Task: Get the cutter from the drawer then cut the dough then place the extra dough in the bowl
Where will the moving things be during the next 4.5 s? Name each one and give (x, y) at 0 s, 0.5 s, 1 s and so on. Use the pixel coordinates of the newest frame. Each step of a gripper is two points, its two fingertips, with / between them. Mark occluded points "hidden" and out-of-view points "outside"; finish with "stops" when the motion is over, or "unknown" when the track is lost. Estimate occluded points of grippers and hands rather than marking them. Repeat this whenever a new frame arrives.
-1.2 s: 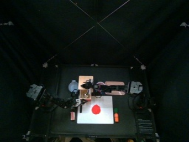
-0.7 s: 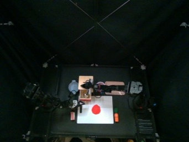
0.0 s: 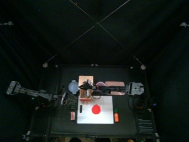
round metal cutter: (86, 95) (86, 95) (86, 95) (86, 95) (86, 95) (86, 95) hidden hidden hidden (102, 104)
left gripper: (77, 98)/(76, 103) (75, 90)/(74, 96) (74, 87)/(74, 93) stops
right gripper: (79, 87)/(79, 87) (82, 88)/(82, 87) (85, 94)/(85, 91) (85, 96)/(85, 92) (85, 95)/(85, 93) (85, 95)/(85, 94) (85, 94)/(85, 92) (85, 92)/(85, 91) (93, 97)/(93, 96) (102, 104)/(102, 103)

